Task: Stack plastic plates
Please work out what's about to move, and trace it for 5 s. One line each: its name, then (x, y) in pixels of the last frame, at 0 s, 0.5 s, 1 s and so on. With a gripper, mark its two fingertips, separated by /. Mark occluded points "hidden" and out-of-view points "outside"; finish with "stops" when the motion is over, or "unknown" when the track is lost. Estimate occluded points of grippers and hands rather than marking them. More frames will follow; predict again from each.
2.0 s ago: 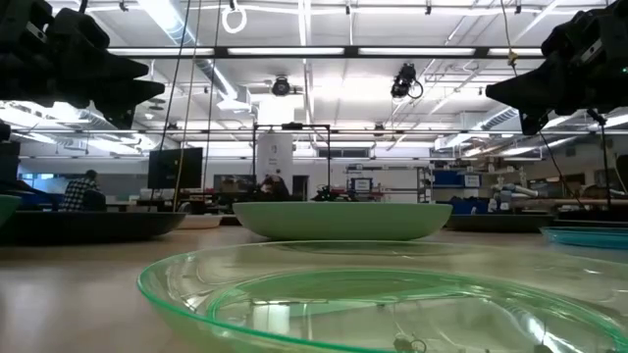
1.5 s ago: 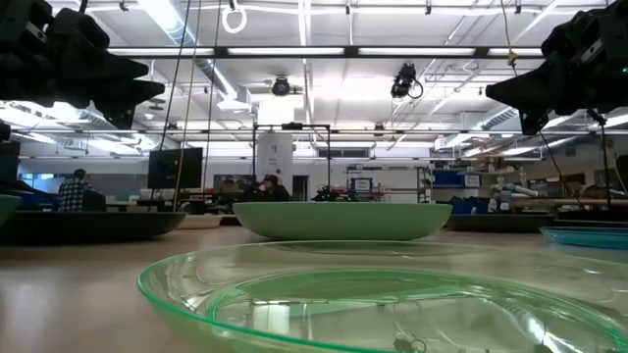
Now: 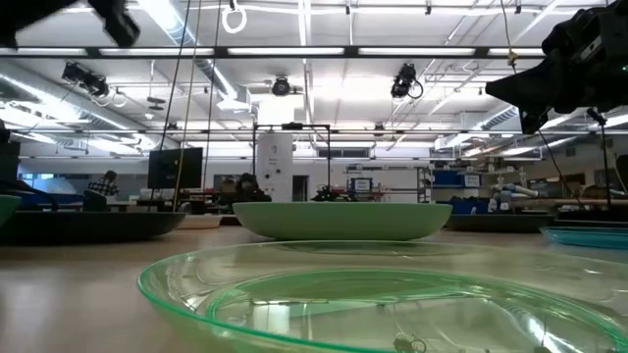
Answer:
green plate: (7, 209) (7, 209) (7, 209) (7, 209) (7, 209) (7, 209) (11, 212) (44, 100) (235, 64) (339, 103) (365, 145)
robot's left gripper: outside outside outside outside outside outside outside outside outside (305, 77)/(305, 77) (306, 142)/(305, 142)
robot's right gripper: (485, 90)/(484, 91) (485, 90)/(484, 91) (485, 90)/(484, 91) (485, 90)/(484, 91) (485, 89)/(484, 91) (485, 89)/(484, 90) (485, 89)/(484, 90) (485, 89)/(484, 90) (497, 61)/(496, 63) outside outside

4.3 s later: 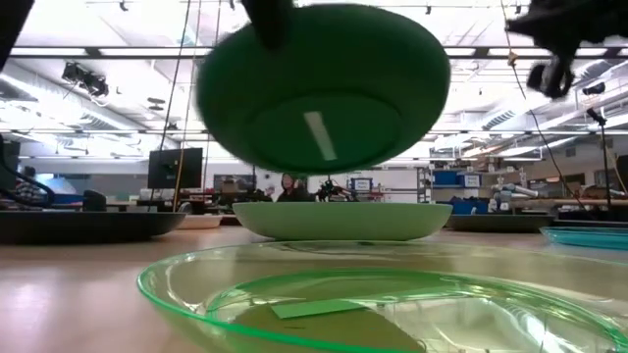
light green plate: (342, 221) (342, 221) (368, 221) stops
green plate: (323, 89) (363, 125) (369, 175) (366, 193) (367, 212) stops
dark green plate: hidden hidden hidden hidden hidden hidden hidden hidden hidden (364, 94) (362, 171)
robot's left gripper: (274, 53)/(274, 53) (327, 108)/(327, 108) (295, 166)/(293, 166) (302, 172)/(294, 171) (291, 112)/(273, 100) outside outside outside outside outside outside
robot's right gripper: (506, 26)/(506, 27) outside outside outside outside outside outside outside outside (373, 74)/(373, 74) (411, 171)/(407, 169)

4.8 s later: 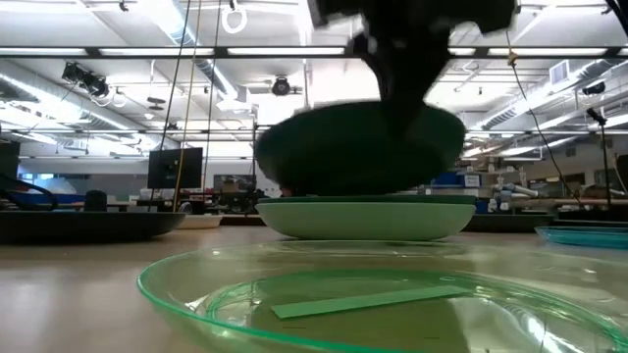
light green plate: (366, 221) (366, 221) (366, 221) (366, 221) (366, 221) (366, 221) (366, 221) (371, 221) (378, 221) (383, 221) (383, 221)
green plate: (367, 212) (367, 212) (367, 212) (367, 212) (367, 212) (367, 212) (367, 212) (372, 212) (379, 212) (384, 212) (384, 212)
dark green plate: (359, 149) (367, 205) (367, 205) (367, 205) (367, 205) (367, 205) (367, 205) (372, 203) (378, 202) (383, 200) (383, 200)
dark olive plate: (496, 223) (496, 223) (496, 223) (496, 223) (496, 223) (496, 223) (492, 220) (457, 207) (413, 190) (379, 177) hidden
robot's right gripper: (398, 141)/(397, 140) (401, 145)/(394, 143) (410, 96)/(421, 94) (481, 165)/(494, 159) (463, 199)/(480, 196) (457, 228)/(472, 225) (453, 224)/(456, 223) (424, 175)/(424, 175) (395, 124)/(395, 125) (375, 181)/(374, 181) (368, 166)/(367, 169)

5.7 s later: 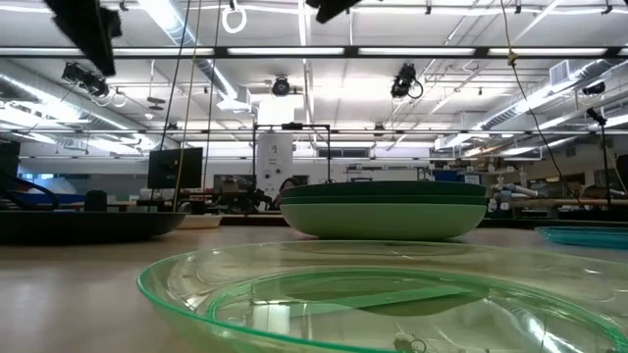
black plate: (84, 227) (84, 227) (84, 227) (89, 223) (153, 174) (289, 129) (347, 142) (366, 166) (361, 191) stops
robot's left gripper: (113, 73)/(107, 58) (116, 143)/(119, 131) (116, 215)/(122, 218) (121, 244)/(124, 249) (134, 181)/(134, 181) (277, 120)/(277, 121) (322, 144)/(321, 144) (344, 168)/(343, 169) (336, 166)/(333, 172) (241, 106)/(236, 105) (214, 142)/(218, 141)
robot's right gripper: (315, 8)/(323, 23) outside/(313, 9) outside outside outside outside outside outside outside outside outside

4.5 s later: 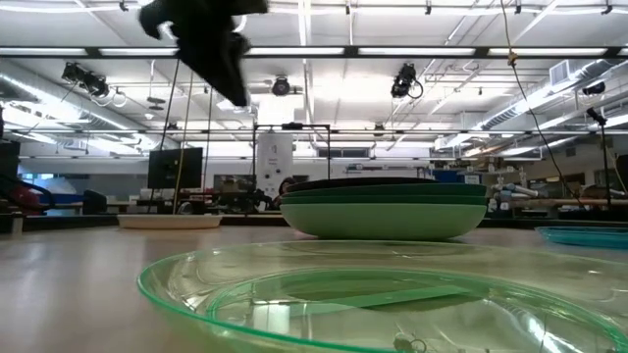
beige plate: (170, 222) (170, 222) (170, 222) (170, 222) (164, 213) (238, 162) (324, 142) (358, 171) (355, 186) stops
robot's left gripper: (251, 107)/(245, 106) (214, 139)/(218, 138) (207, 203)/(218, 203) (180, 232)/(192, 234) (181, 231)/(181, 231) (231, 139)/(231, 139) (314, 128)/(314, 128) (342, 173)/(342, 173) (351, 165)/(349, 167) (285, 38)/(281, 26) outside
robot's right gripper: outside outside outside outside outside outside outside outside outside (582, 124)/(602, 122) (618, 223)/(615, 213)

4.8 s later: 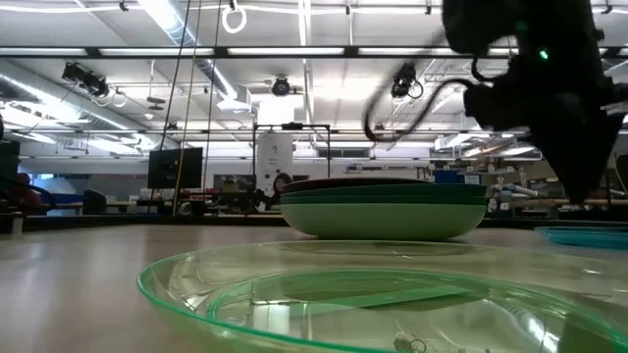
translucent blue plate: (592, 237) (592, 233) (592, 228) (574, 220) (488, 197) (402, 174) (350, 160) hidden hidden hidden hidden
robot's right gripper: (583, 199)/(596, 191) outside outside outside (454, 99)/(453, 99) (401, 152)/(400, 152) (405, 170)/(399, 168) (382, 125)/(368, 116) (373, 148)/(381, 151) (365, 208)/(377, 214) (362, 221)/(373, 227)

